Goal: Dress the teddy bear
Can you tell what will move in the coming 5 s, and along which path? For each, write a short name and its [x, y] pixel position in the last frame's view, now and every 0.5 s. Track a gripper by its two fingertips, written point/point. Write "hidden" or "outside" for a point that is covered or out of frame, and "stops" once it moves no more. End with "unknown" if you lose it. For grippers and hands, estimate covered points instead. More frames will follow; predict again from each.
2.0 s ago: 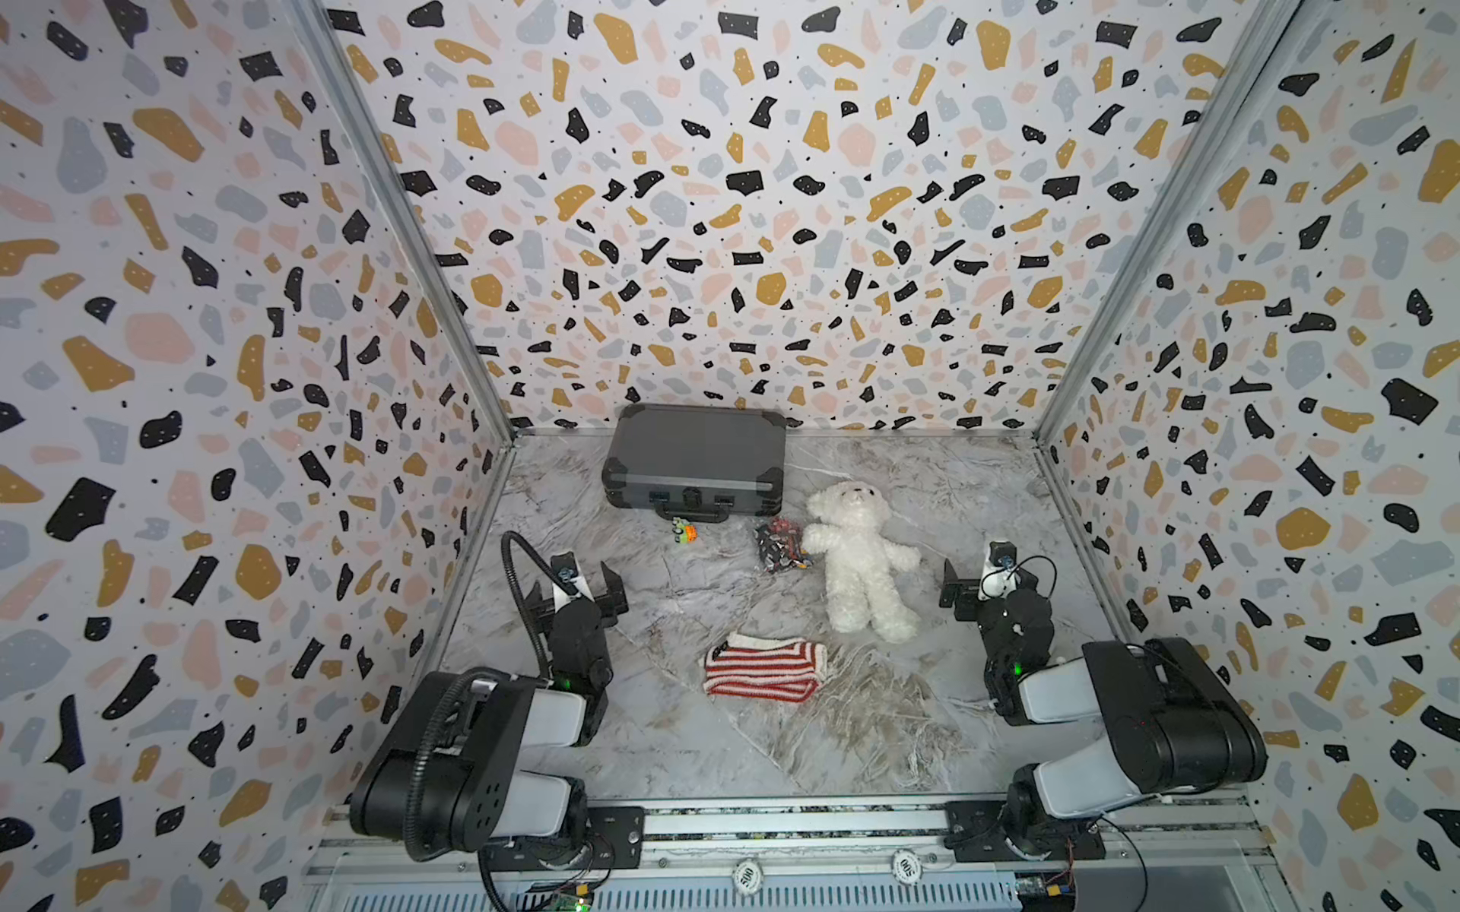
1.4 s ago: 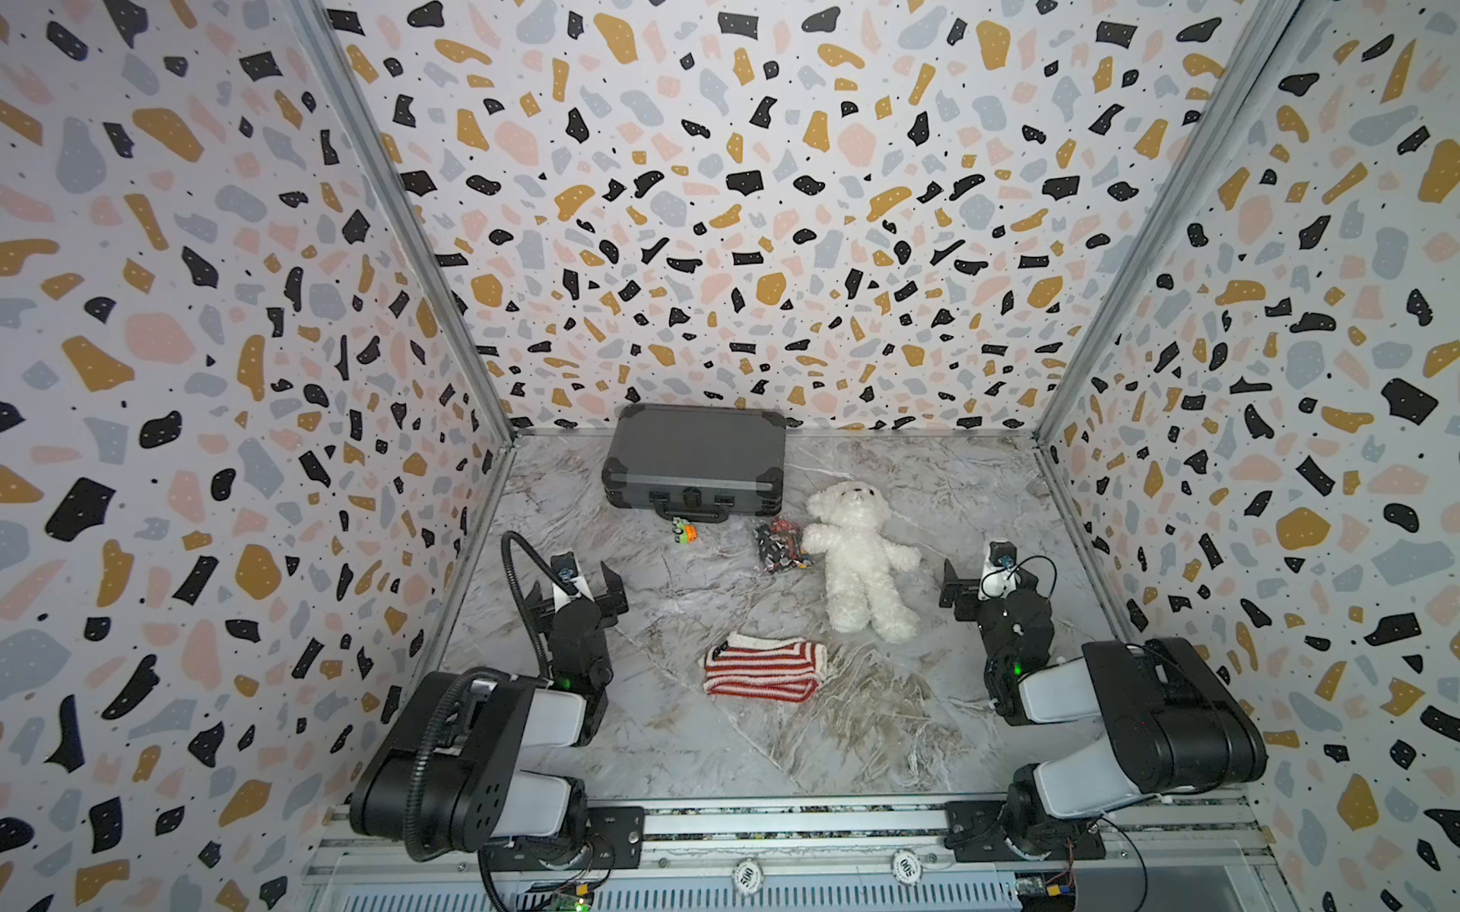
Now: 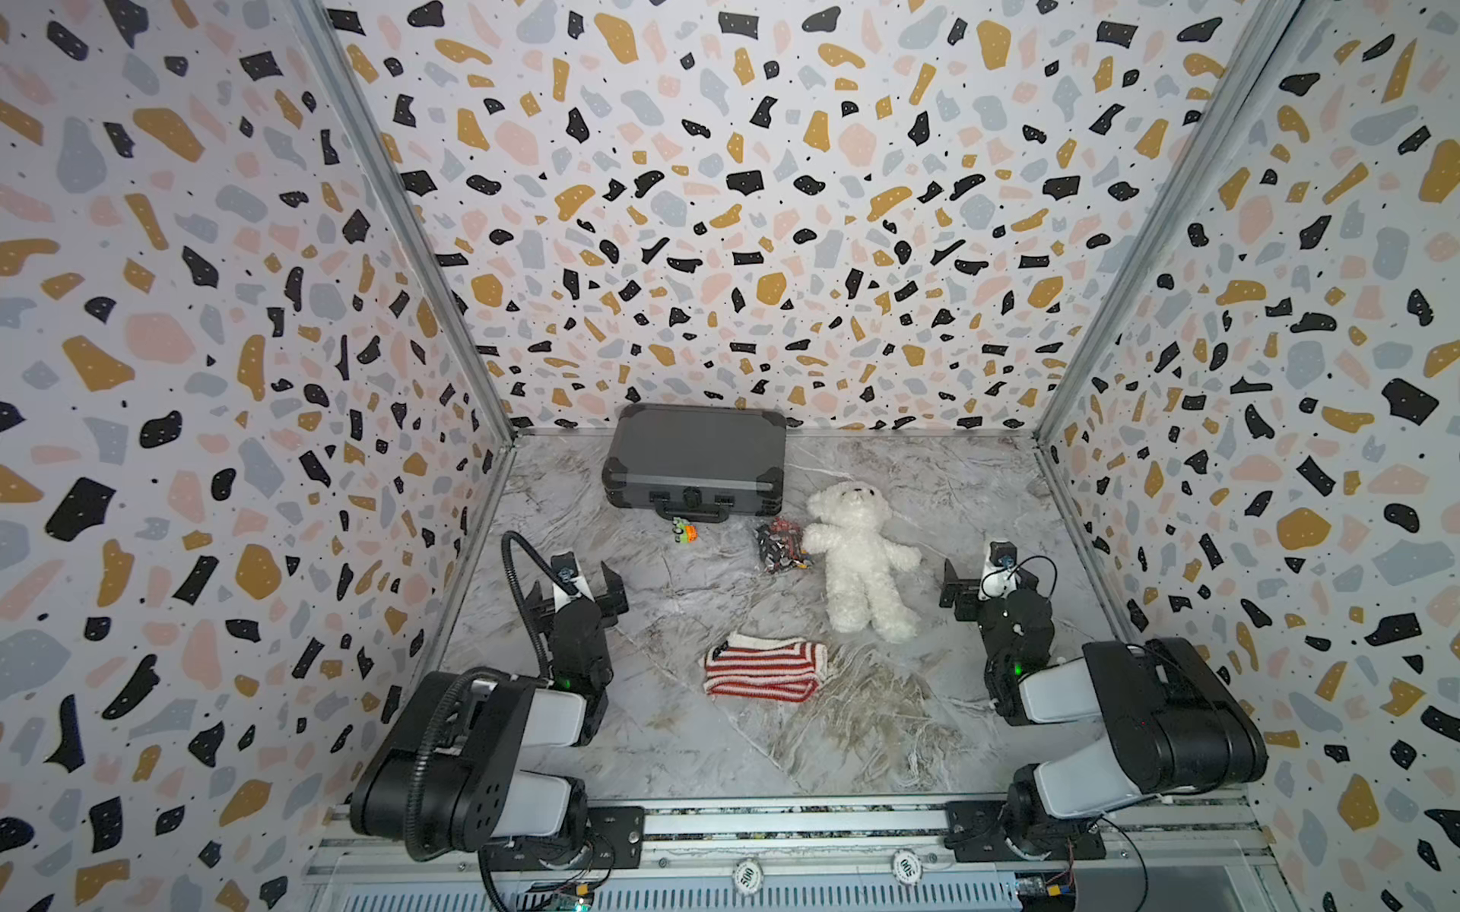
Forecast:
robot's left gripper: [540, 580]/[600, 564] [540, 580]/[600, 564] [540, 580]/[600, 564] [540, 580]/[600, 564] [540, 580]/[600, 564] [540, 580]/[600, 564] [540, 580]/[600, 564] [539, 571]/[601, 555] [542, 551]/[605, 536] [600, 559]/[655, 541] [679, 605]/[735, 601]
robot's right gripper: [950, 560]/[1005, 562] [950, 560]/[1005, 562] [950, 560]/[1005, 562] [950, 560]/[1005, 562] [950, 560]/[1005, 562] [950, 560]/[1005, 562] [950, 560]/[1005, 562] [954, 549]/[1010, 552] [963, 535]/[1020, 546] [903, 554]/[955, 557] [856, 605]/[902, 597]

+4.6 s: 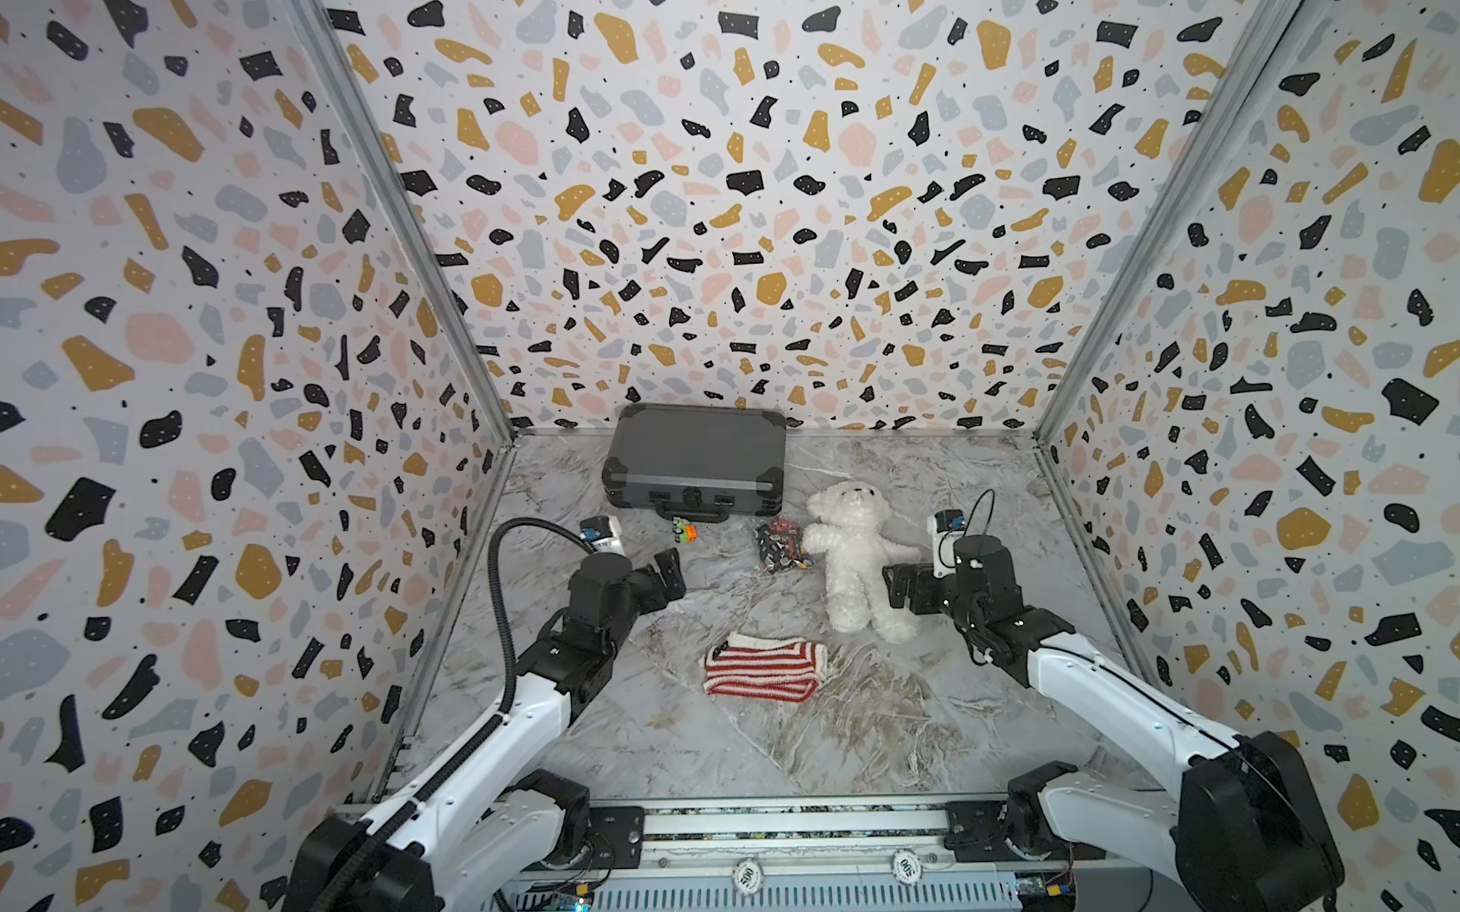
white teddy bear: [860, 559] [852, 556] [843, 554] [835, 552] [838, 559] [843, 575] [849, 591] [822, 624] [796, 657] [798, 675] [800, 679]
robot's left gripper: [620, 567]/[674, 552] [689, 610]/[745, 608] [707, 616]/[762, 614] [695, 615]/[750, 611] [694, 611]/[749, 607] [700, 606]/[755, 604] [702, 578]/[756, 576] [717, 578]/[770, 583] [764, 611]/[817, 627] [786, 626]/[843, 638] [781, 642]/[839, 653]
robot's right gripper: [887, 567]/[937, 567] [849, 609]/[895, 601] [823, 598]/[866, 588] [808, 586]/[843, 576] [834, 594]/[854, 589] [860, 585]/[864, 585] [847, 612]/[850, 610] [818, 687]/[822, 684] [803, 708]/[827, 690] [836, 664]/[868, 650] [864, 641]/[896, 631]

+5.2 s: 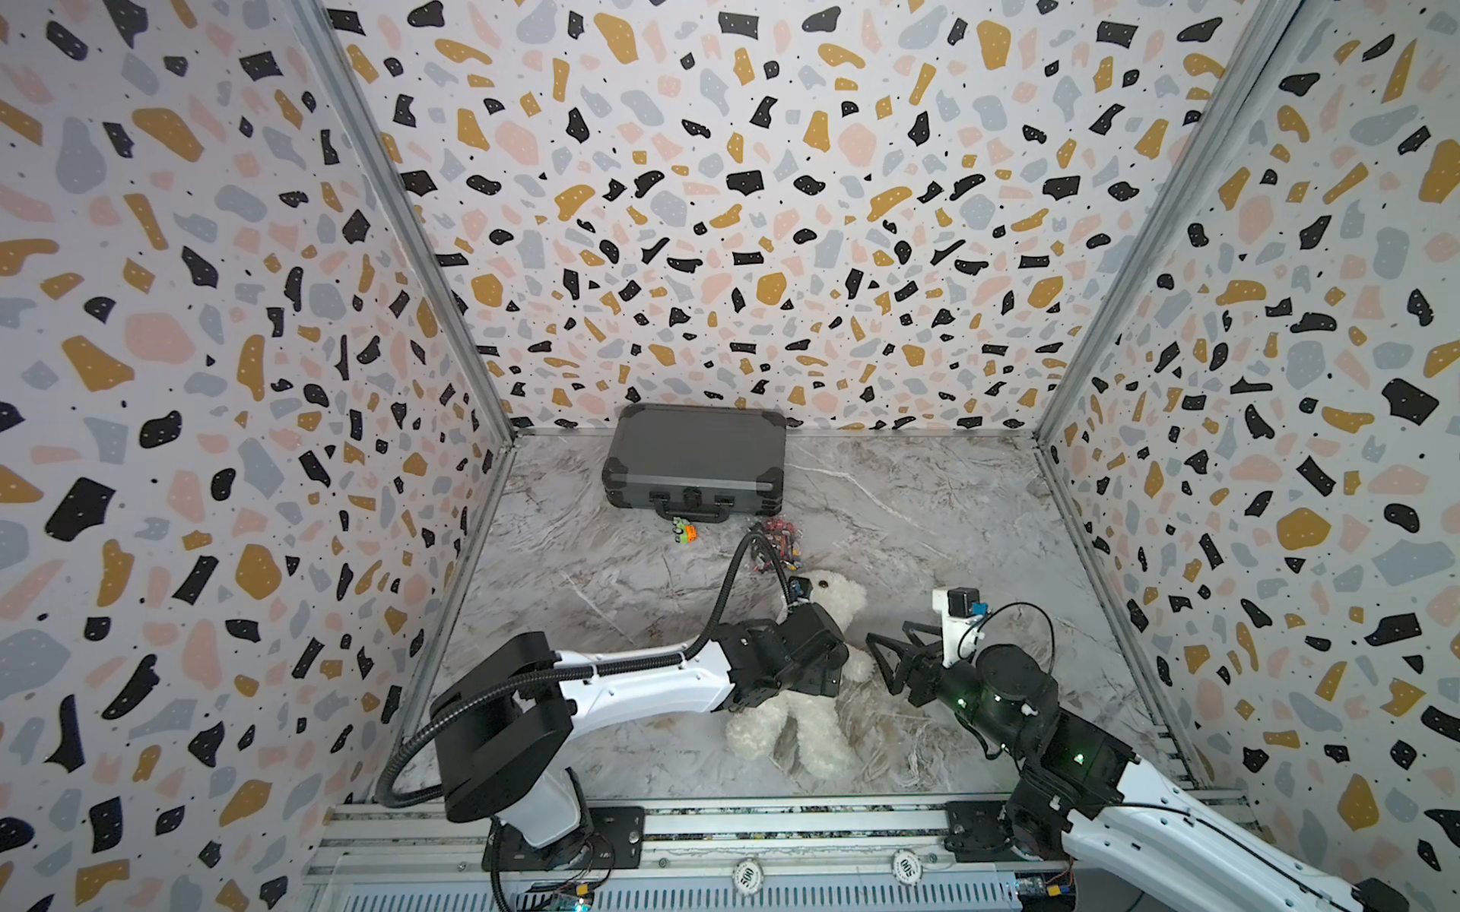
white teddy bear: [801, 679] [797, 670] [794, 660] [756, 646] [699, 637] [693, 643] [693, 643] [693, 643] [699, 647] [714, 654] [716, 657]
red and white striped sweater: hidden hidden hidden hidden [770, 667] [769, 668] [770, 668] [797, 648] [840, 628] stops
robot's left gripper: [779, 650]/[837, 662] [788, 661]/[829, 671] [802, 658]/[820, 663] [750, 636]/[764, 638] [689, 643]/[704, 643] [684, 646]/[699, 646] [685, 645]/[700, 645] [684, 644]/[700, 645] [687, 644]/[703, 645] [705, 653]/[720, 656] [711, 656]/[724, 659]
robot's right gripper: [869, 636]/[902, 627] [881, 627]/[915, 619] [879, 627]/[915, 619] [849, 616]/[883, 605] [788, 628]/[816, 612] [790, 640]/[812, 627] [801, 646]/[814, 639] [837, 627]/[837, 627] [887, 612]/[887, 612] [867, 600]/[899, 596] [824, 631]/[849, 619]

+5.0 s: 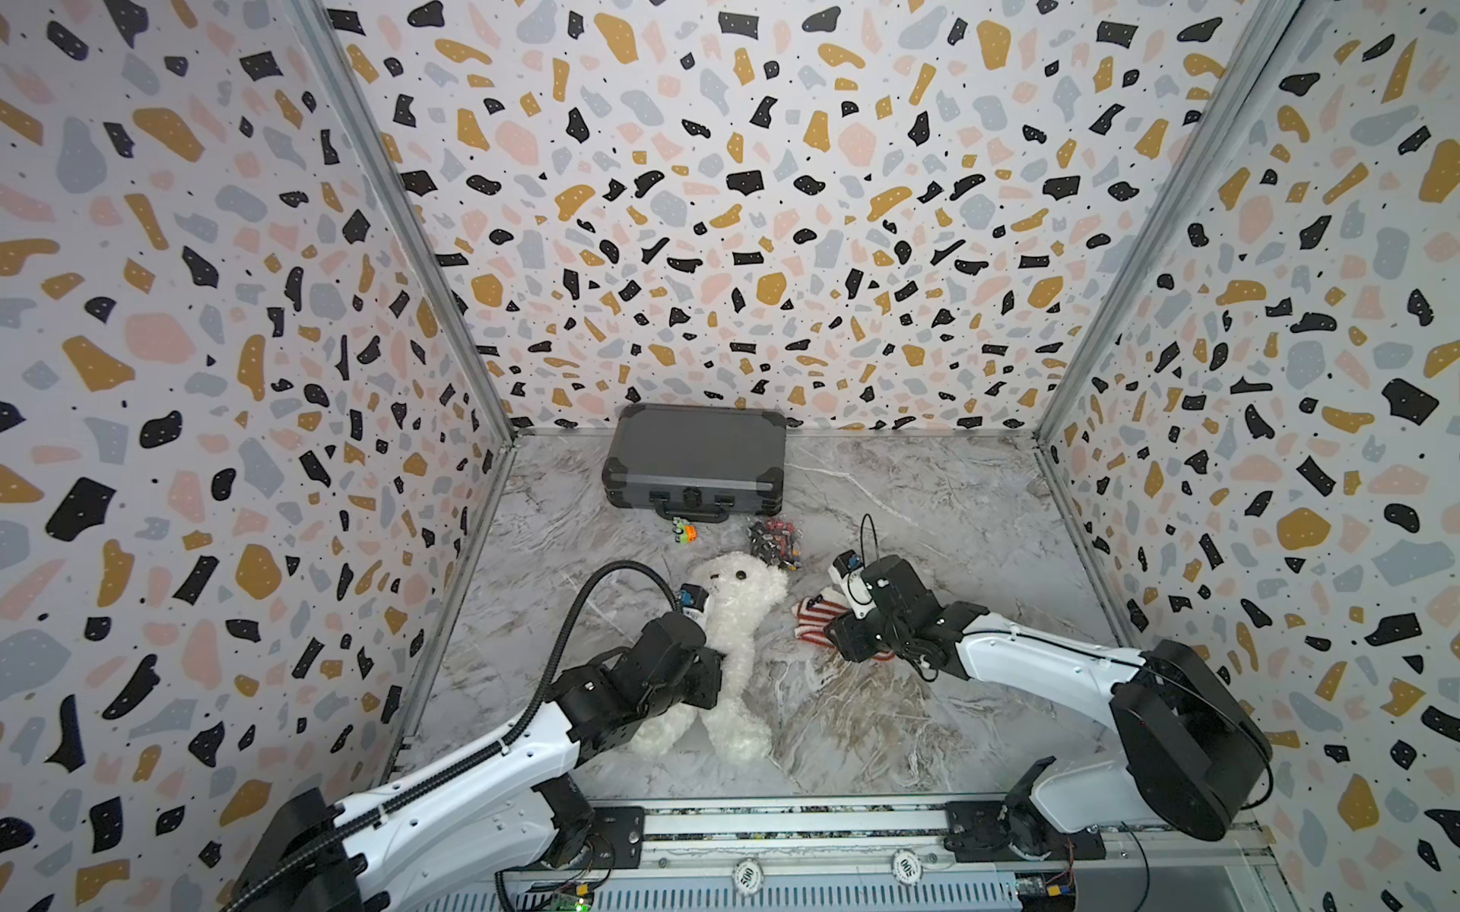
white teddy bear: [716, 657] [716, 657] [716, 657] [716, 657] [716, 658] [716, 659] [716, 659] [716, 659] [716, 659] [725, 670] [744, 692]
robot's right gripper: [824, 632]/[848, 620] [823, 632]/[839, 624] [825, 636]/[837, 629] [827, 630]/[829, 629] [818, 616]/[818, 616] [817, 630]/[833, 620] [824, 630]/[839, 621] [826, 632]/[838, 624] [825, 635]/[838, 626] [832, 633]/[834, 632] [836, 610]/[836, 610]

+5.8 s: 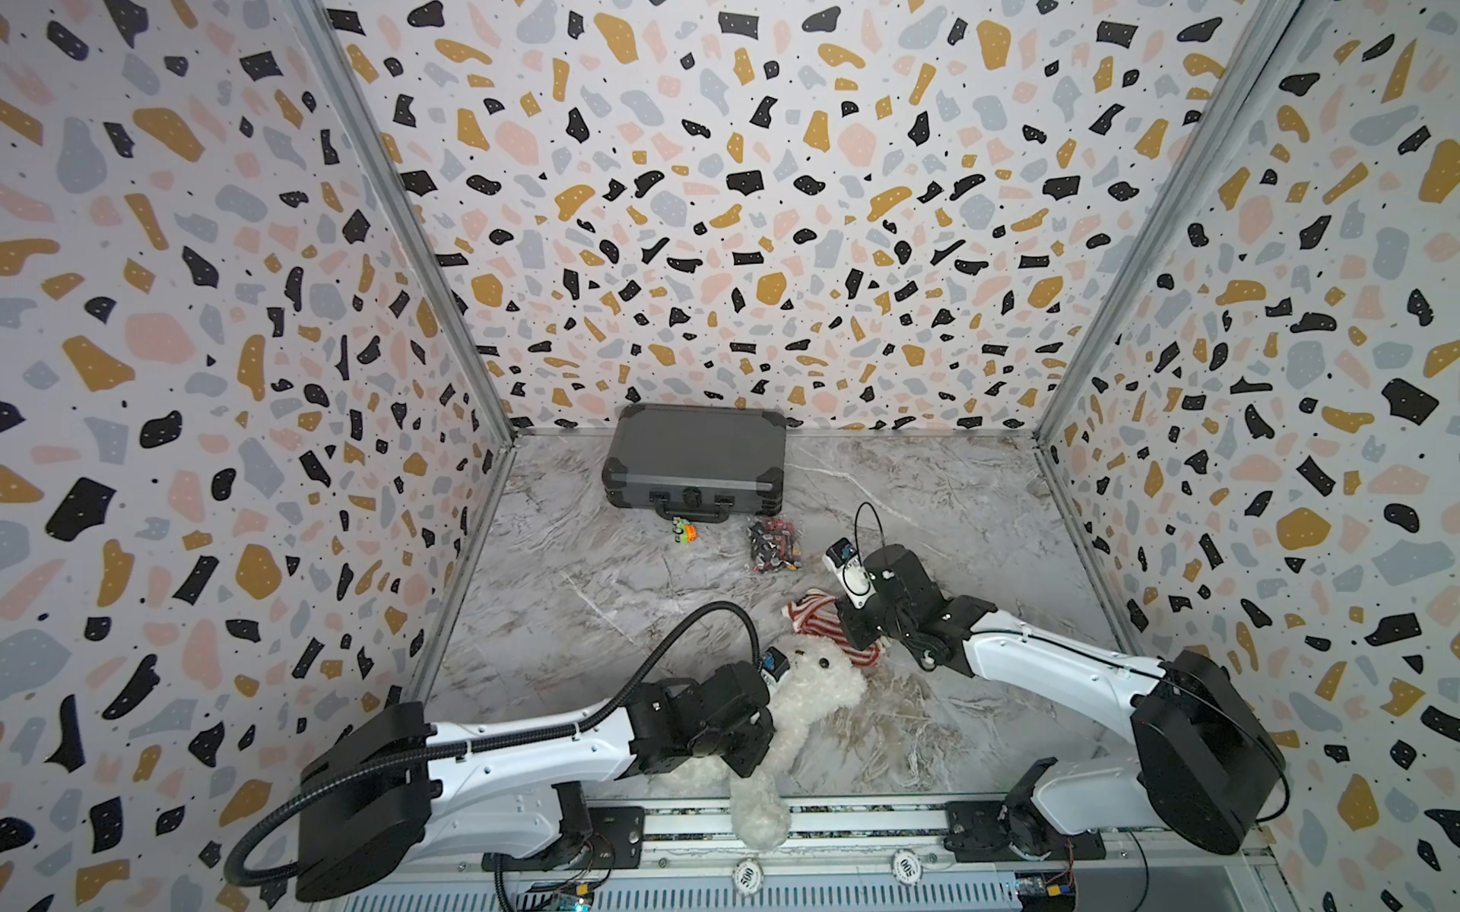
white teddy bear: [773, 727] [779, 726] [784, 730] [779, 718] [767, 695] [762, 678] [759, 663] [753, 639] [744, 623] [735, 617] [734, 615]
red and white striped sweater: [835, 627] [827, 620] [822, 618] [817, 610] [811, 596] [808, 582] [800, 571] [788, 547] [782, 537] stops
robot's left gripper: [766, 728]/[773, 734] [773, 719]/[780, 725] [781, 728]/[787, 735] [773, 709]/[779, 715] [751, 690]/[758, 696] [748, 668]/[755, 673] [749, 667]/[756, 673] [747, 637]/[754, 642] [739, 626]/[746, 631] [726, 620]/[734, 624] [723, 618]/[731, 623]
robot's right gripper: [835, 605]/[835, 605] [828, 612]/[828, 612] [828, 615]/[828, 615] [822, 619]/[822, 619] [818, 623]/[818, 623] [815, 615]/[815, 615] [802, 613]/[802, 613] [791, 589]/[793, 586] [774, 598]/[784, 585] [773, 614]/[796, 581] [836, 521]/[858, 502]

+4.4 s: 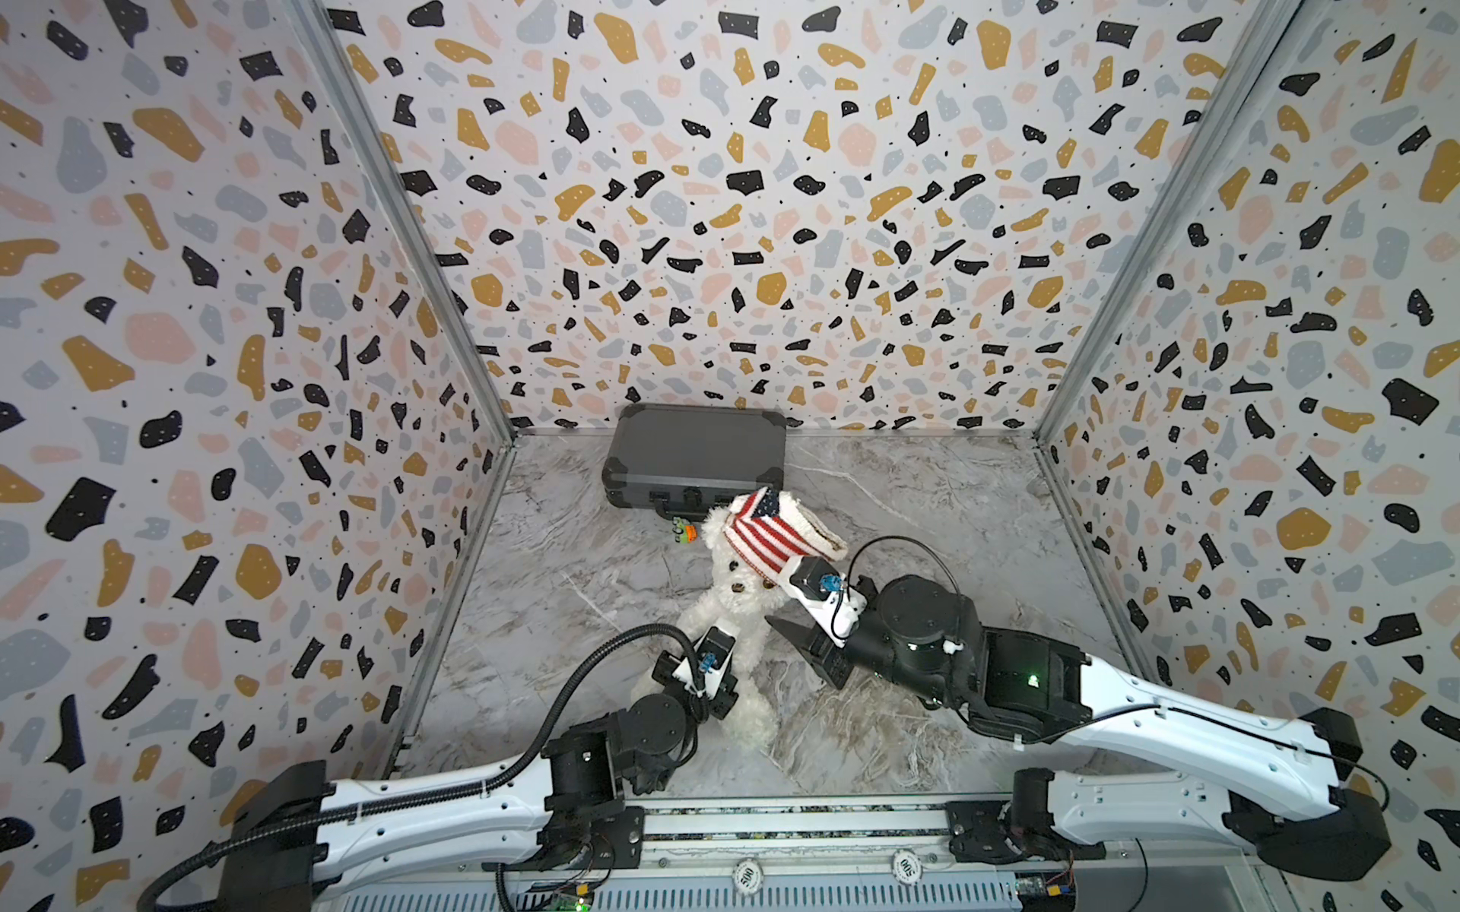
red and white striped sweater: [780, 534] [773, 531] [771, 531] [767, 531] [761, 539] [765, 546] [771, 549] [769, 570] [769, 591] [769, 608] [788, 607]
robot's right gripper: [767, 615]/[787, 586] [812, 560]/[837, 533] [824, 491]/[836, 482] [796, 519]/[803, 511] [777, 548]/[784, 537] [774, 555]/[787, 537] [770, 548]/[786, 529] [761, 578]/[780, 553] [757, 602]/[772, 580] [761, 614]/[770, 601] [776, 608]/[778, 605]

